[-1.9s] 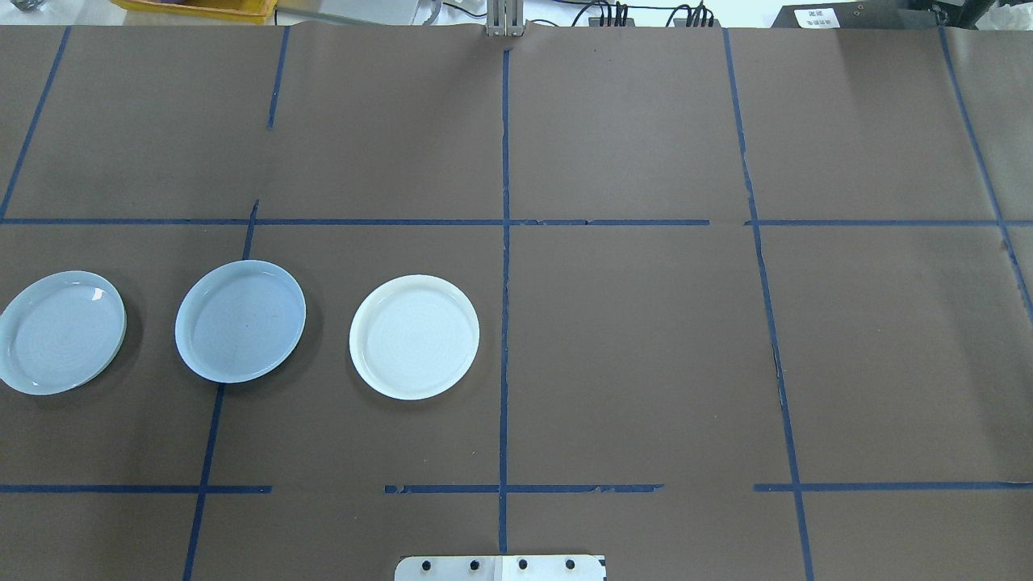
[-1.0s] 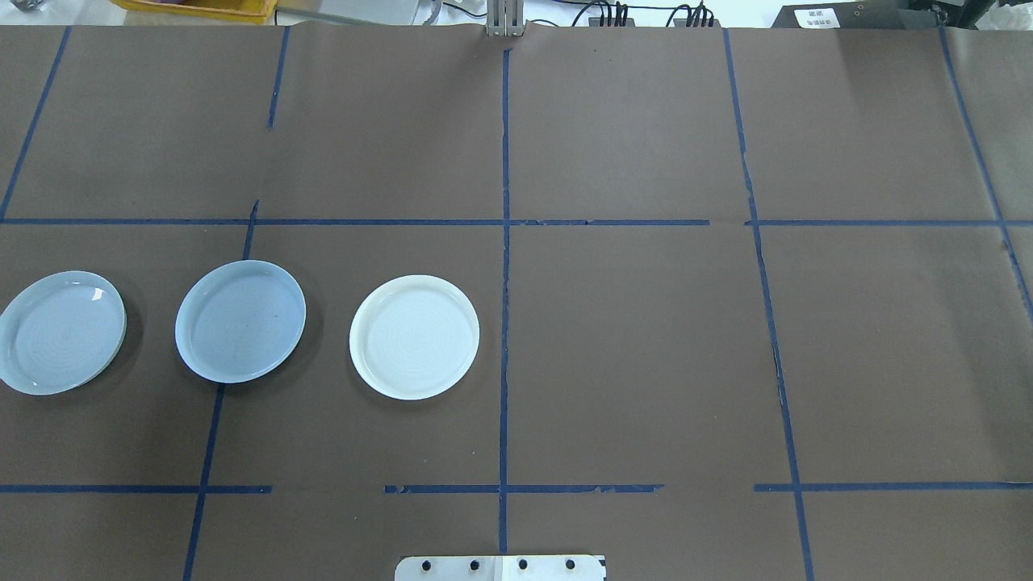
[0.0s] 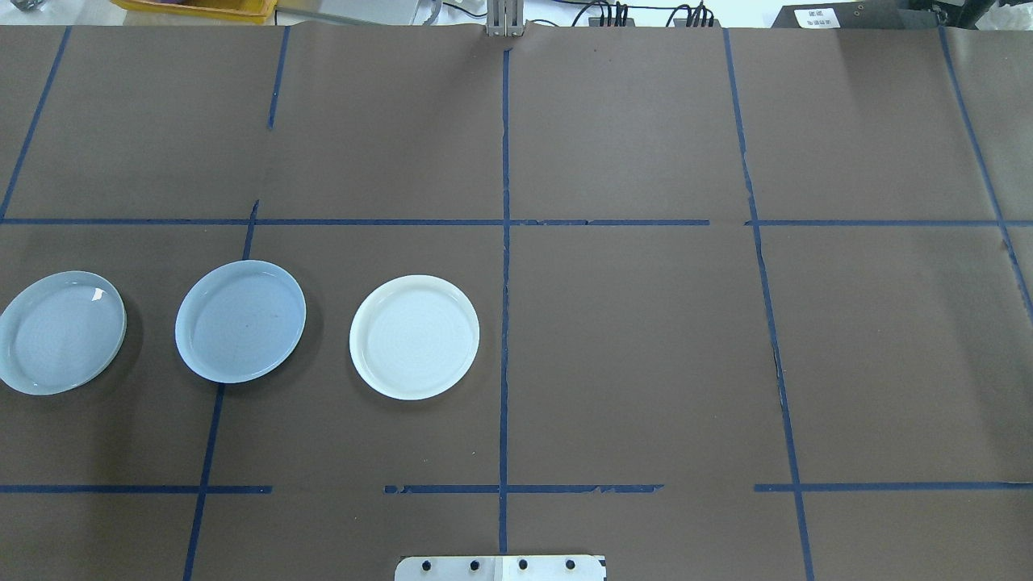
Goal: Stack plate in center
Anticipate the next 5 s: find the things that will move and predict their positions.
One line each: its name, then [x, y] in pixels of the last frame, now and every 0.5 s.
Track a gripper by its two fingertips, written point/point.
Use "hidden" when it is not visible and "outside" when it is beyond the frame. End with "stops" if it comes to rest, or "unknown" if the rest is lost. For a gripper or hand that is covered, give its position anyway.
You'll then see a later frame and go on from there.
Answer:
pale blue plate: [61, 332] [61, 332] [61, 332] [61, 332] [61, 332] [61, 332] [63, 333] [64, 346] [41, 346] [63, 295] [154, 266]
black gripper: outside outside [12, 314]/[0, 328] [21, 321]/[0, 334] [21, 321]/[0, 334] [18, 323]/[0, 333] [15, 321]/[8, 326] [11, 332]/[7, 335] outside [13, 274]/[8, 279] [96, 267]/[91, 272]

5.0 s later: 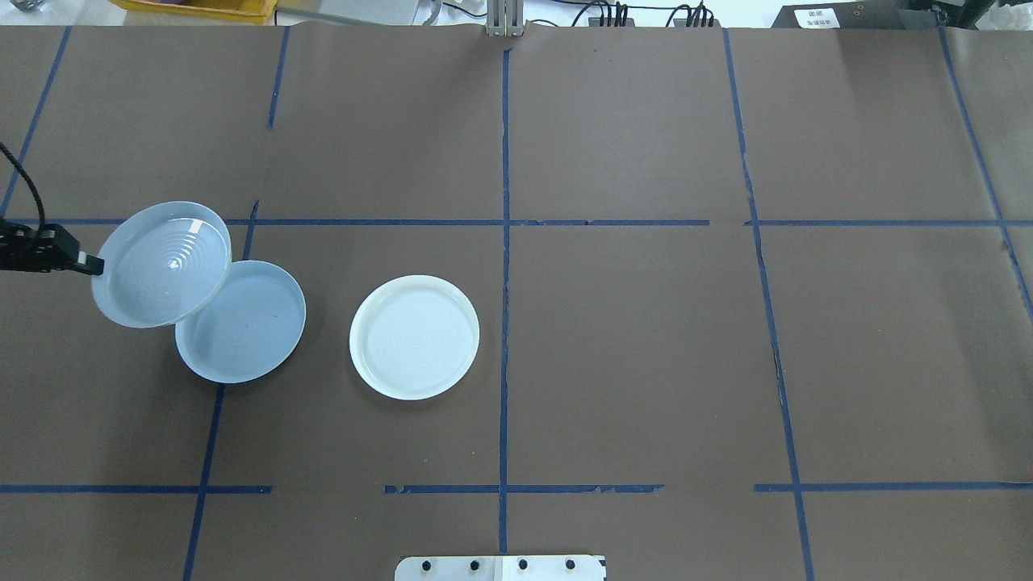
pale blue plate: [161, 265] [234, 288] [242, 302] [241, 315] stops
black gripper: [103, 266]/[98, 271] [176, 292]/[171, 296] [183, 304]/[177, 309] [176, 314]/[166, 321] [185, 312]/[147, 324] [220, 305]/[170, 322] [328, 305]/[273, 320] [391, 338]/[352, 347] [391, 340]/[360, 350] [382, 342]/[365, 348] [373, 344]/[366, 347]

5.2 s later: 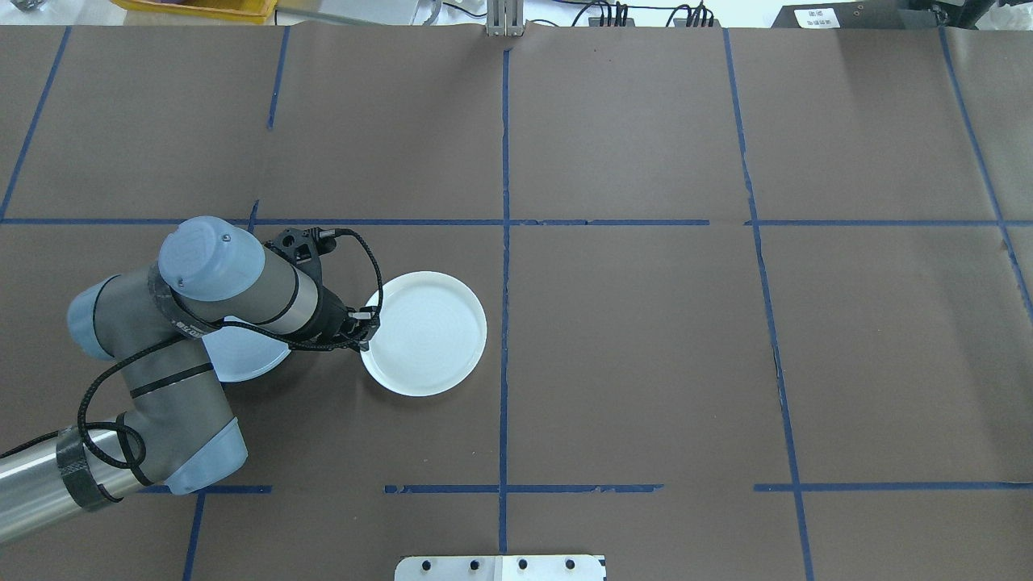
white plate: [421, 332] [399, 313] [330, 309] [259, 304] [241, 307] [231, 310] [231, 312] [237, 320] stops
black gripper: [370, 344]/[365, 347] [341, 322]/[335, 325] [270, 310]/[264, 315] [200, 299]/[195, 303] [182, 299]/[177, 304] [171, 302]/[166, 307] [169, 300]/[168, 307] [164, 283]/[172, 299] [142, 252]/[150, 270] [32, 197]/[39, 215] outside

